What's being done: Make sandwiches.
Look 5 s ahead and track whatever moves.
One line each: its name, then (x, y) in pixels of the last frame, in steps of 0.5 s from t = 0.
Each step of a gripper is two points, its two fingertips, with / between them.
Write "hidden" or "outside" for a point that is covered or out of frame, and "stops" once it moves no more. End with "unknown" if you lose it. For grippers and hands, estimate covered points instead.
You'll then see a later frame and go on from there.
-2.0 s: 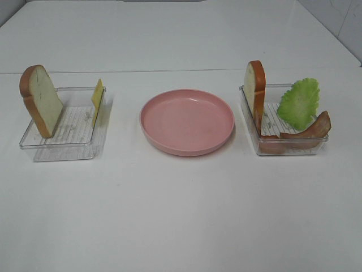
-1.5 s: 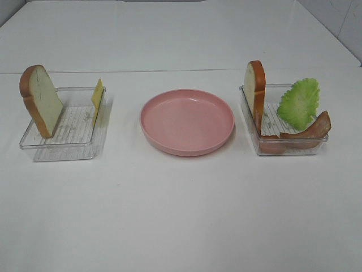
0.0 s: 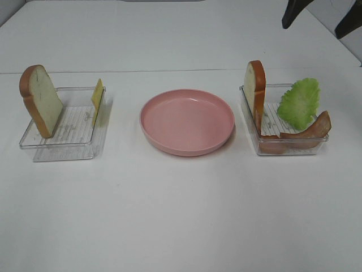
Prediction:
bread slice: (255, 95) (255, 95) (255, 95) (255, 95) (256, 95) (258, 93) (247, 60) (216, 49) (172, 82) (171, 101) (175, 110)
black robot gripper: (284, 28)/(338, 39) (238, 53)/(284, 61) (226, 76)/(268, 82) (230, 92)/(269, 95) (245, 94)/(264, 91) (249, 92)/(266, 86) (241, 53)/(258, 50) (211, 38)/(228, 38) (168, 72)/(184, 74) (168, 93)/(184, 95) (169, 101)/(191, 105)

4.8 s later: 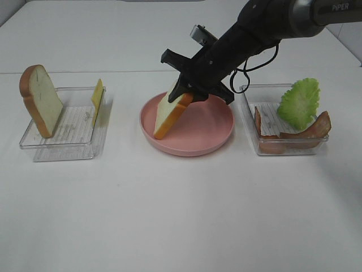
bread slice: (173, 110) (178, 110) (186, 117) (189, 121) stops
green lettuce leaf: (299, 104) (299, 104) (299, 104) (299, 104) (299, 104) (299, 104) (299, 104) (298, 104) (298, 105) (305, 87) (286, 72)
black robot gripper: (170, 102)/(186, 104) (168, 100)/(197, 107) (181, 96)/(216, 102) (203, 77)/(244, 78) (254, 54)/(300, 56) (290, 62)/(333, 68) (285, 88)/(321, 93) (290, 91)/(317, 92) (299, 94)/(309, 93) (308, 76)/(311, 75) (287, 61)/(290, 60)

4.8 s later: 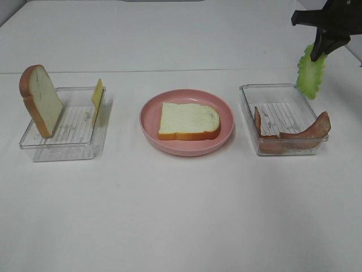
green lettuce leaf: (311, 72) (247, 72) (183, 72) (165, 87) (175, 106) (184, 113) (187, 114) stops
black robot gripper: (313, 61)/(316, 60) (248, 61)/(251, 61) (184, 61)/(187, 62) (164, 77)/(167, 78) (180, 98)/(183, 98) (191, 104)/(201, 104) (205, 91)/(230, 91) (229, 64)/(272, 66) (278, 77)/(328, 80) (310, 99)/(358, 102) (308, 110)/(348, 113)

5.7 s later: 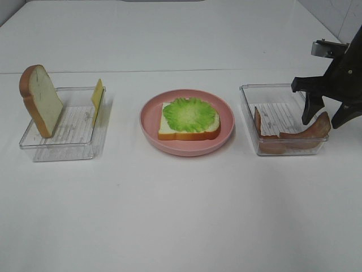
brown bacon strip: (308, 134) (308, 134) (308, 134) (316, 104) (302, 53) (210, 52) (163, 84) (169, 104) (183, 110) (189, 113) (189, 113)
black robot gripper: (305, 125)/(334, 128) (312, 126)/(331, 128) (320, 127)/(327, 127) (327, 95)/(330, 95) (307, 38)/(310, 39) (209, 35)/(212, 36) (161, 69)/(164, 71) (172, 94)/(175, 95) (194, 102)/(197, 102) (182, 105)/(217, 98) (201, 93)/(248, 82)

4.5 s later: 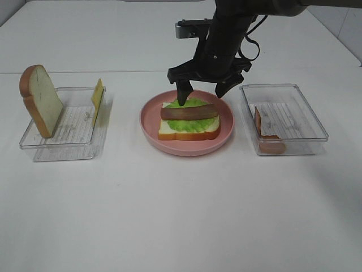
reddish bacon strip: (265, 136) (265, 136) (265, 136) (265, 136) (265, 136) (265, 136) (265, 136) (265, 136) (265, 136) (263, 121) (234, 80)
black robot gripper: (182, 105)/(219, 97) (202, 93)/(249, 82) (213, 96)/(263, 86) (238, 117)/(286, 111) (235, 124)/(281, 120) (233, 127)/(276, 122) (239, 126)/(272, 122) (245, 126)/(269, 122) (251, 125)/(263, 123) (256, 109)/(260, 108) (234, 68)/(237, 67)

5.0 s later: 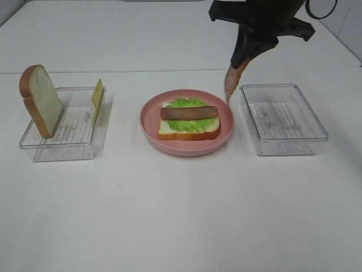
reddish bacon strip: (234, 80) (180, 80) (162, 91) (178, 103) (190, 111) (192, 112) stops
black robot gripper: (234, 68)/(237, 67) (180, 61)/(183, 61) (162, 72)/(165, 73) (187, 92)/(191, 92) (203, 105)/(210, 104) (205, 102)/(228, 99) (228, 77)/(271, 70) (296, 58)/(345, 64) outside outside outside

